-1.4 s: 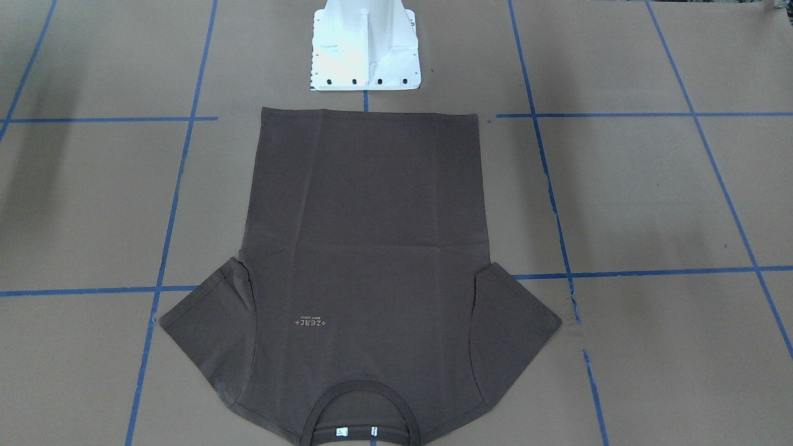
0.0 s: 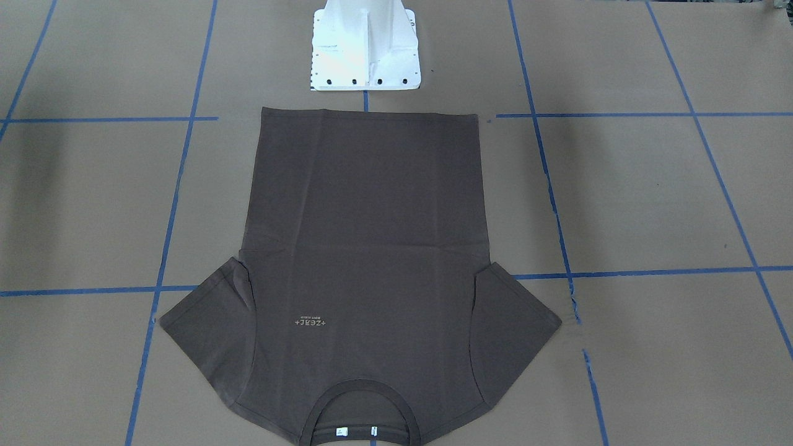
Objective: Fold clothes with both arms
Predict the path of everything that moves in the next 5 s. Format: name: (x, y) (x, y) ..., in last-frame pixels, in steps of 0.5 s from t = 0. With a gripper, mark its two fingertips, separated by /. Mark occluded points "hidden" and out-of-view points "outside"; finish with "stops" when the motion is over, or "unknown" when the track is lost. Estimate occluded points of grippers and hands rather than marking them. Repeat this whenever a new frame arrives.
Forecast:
robot's right gripper: outside outside (153, 302)/(104, 310) (185, 321)/(146, 324) (191, 319)/(158, 322) (189, 319)/(157, 321) (187, 320)/(157, 322) (180, 324)/(177, 325) (213, 327)/(212, 327) (282, 320)/(281, 319) (296, 325)/(276, 322)

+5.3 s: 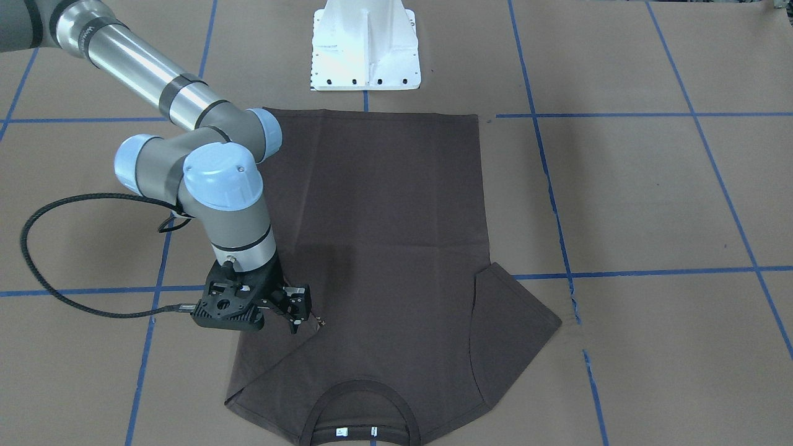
robot's left gripper: outside outside (786, 232)/(739, 216) (673, 296)/(638, 292) (598, 318)/(569, 320) (576, 318)/(549, 319) (569, 320)/(543, 321) (564, 324)/(541, 324) (549, 326)/(548, 326) (525, 330)/(524, 330) (475, 321)/(474, 321)
robot's right gripper: (292, 329)/(251, 325) (192, 303)/(136, 309) (22, 258)/outside outside stops

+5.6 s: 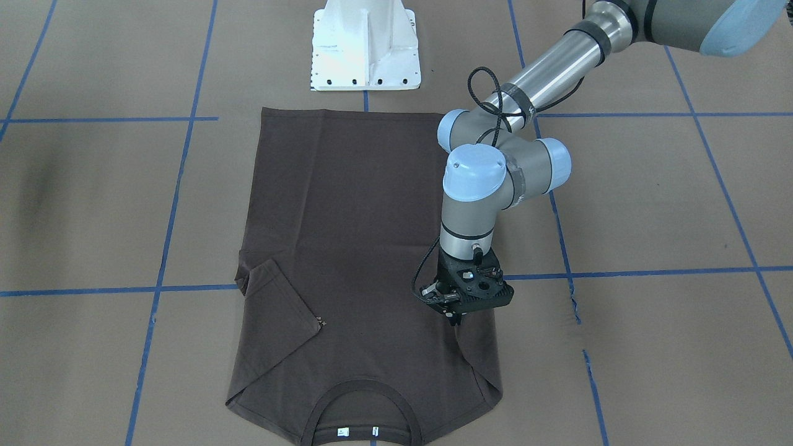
robot's left gripper: (454, 323)/(454, 323) (465, 306)/(439, 305) (477, 255)/(430, 246) (472, 192)/(430, 181) (465, 136)/(437, 132) (466, 117)/(451, 117) (475, 118)/(460, 119) (478, 120)/(462, 120) (480, 120)/(465, 121) (473, 120)/(470, 120) (469, 119)/(468, 119)
robot's right gripper: outside outside (95, 203)/(45, 209) (226, 150)/(187, 148) (267, 101)/(233, 99) (269, 94)/(235, 93) stops

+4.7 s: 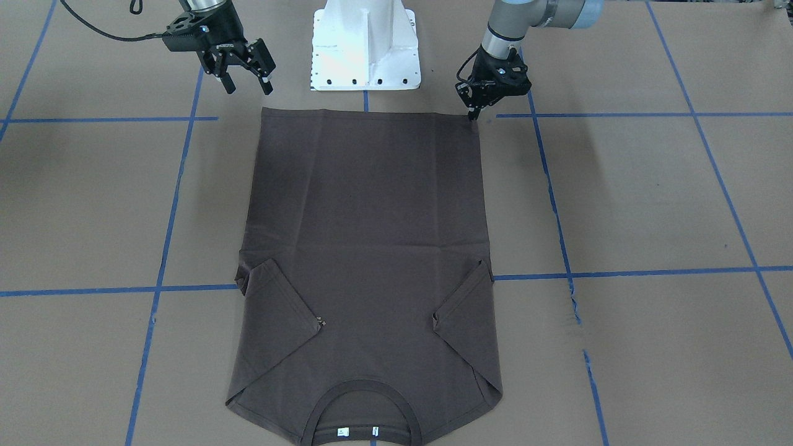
dark brown T-shirt: (365, 279) (365, 279) (365, 279) (366, 278) (366, 277) (367, 276) (369, 247) (373, 200) (376, 199) (380, 230) (383, 252)
robot's left gripper: (471, 120)/(471, 120) (466, 117)/(466, 117) (463, 113)/(462, 113) (463, 112)/(462, 112) (463, 112)/(462, 112) (462, 110)/(461, 110) (460, 51)/(459, 51) (469, 4)/(468, 4) (485, 50)/(484, 50) (504, 122)/(504, 122) (512, 199)/(511, 199)
robot's right gripper: (269, 94)/(235, 93) (271, 98)/(242, 94) (274, 109)/(251, 103) (277, 113)/(255, 108) (275, 114)/(268, 112) (273, 113)/(272, 112) (260, 65)/(260, 65) (247, 25)/(246, 25) (252, 60)/(251, 60) (251, 121)/(250, 121) (258, 200)/(257, 199)

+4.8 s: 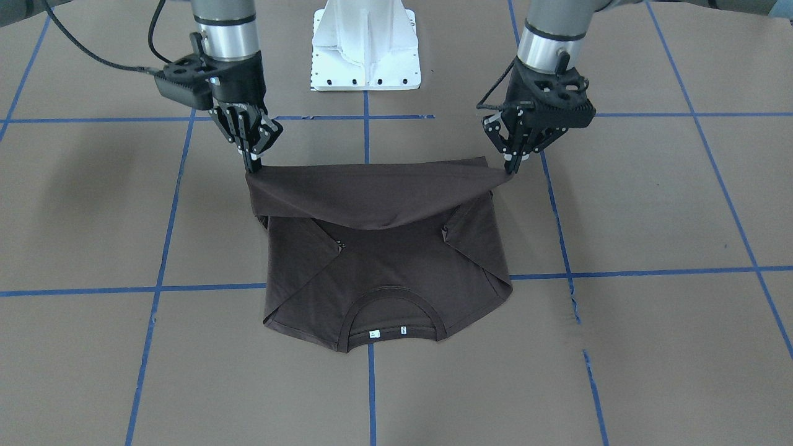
dark brown T-shirt: (383, 251) (385, 252) (385, 253) (385, 253) (385, 253) (385, 253) (385, 253) (385, 253) (385, 253) (404, 270) (429, 293)
robot's left gripper: (511, 172)/(510, 172) (512, 246)/(511, 246) (515, 269)/(514, 269) (515, 270)/(513, 270) (539, 249)/(498, 244) (521, 194)/(486, 190) (490, 174)/(468, 172) (490, 171)/(470, 170) (481, 170)/(477, 169) (492, 181)/(492, 181) (564, 275)/(564, 274)
robot's right gripper: (255, 172)/(254, 172) (261, 256)/(260, 256) (260, 282)/(259, 281) (260, 288)/(252, 283) (270, 271)/(233, 260) (264, 252)/(220, 243) stops

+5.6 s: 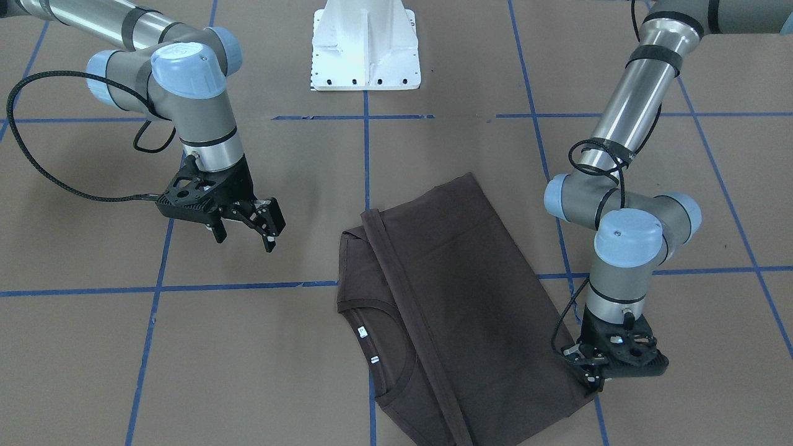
dark brown T-shirt: (457, 318) (465, 321) (466, 321) (466, 321) (466, 321) (466, 321) (466, 321) (466, 321) (458, 317) (415, 284) (372, 252)
robot's left gripper: (595, 387)/(594, 387) (630, 387)/(598, 383) (639, 362)/(586, 351) (635, 360)/(582, 348) (632, 358)/(579, 347) (632, 358)/(579, 346) (632, 357)/(579, 346) (630, 357)/(578, 346) (621, 354)/(569, 342) (606, 349)/(555, 336) (598, 345)/(548, 333)
robot's right gripper: (270, 249)/(225, 241) (297, 255)/(253, 245) (357, 272)/(313, 261) (371, 278)/(340, 270) (367, 282)/(340, 275) (368, 282)/(345, 276) (363, 284)/(344, 279) (352, 283)/(351, 282) (346, 264)/(345, 264) (306, 186)/(305, 186) (287, 165)/(286, 165)

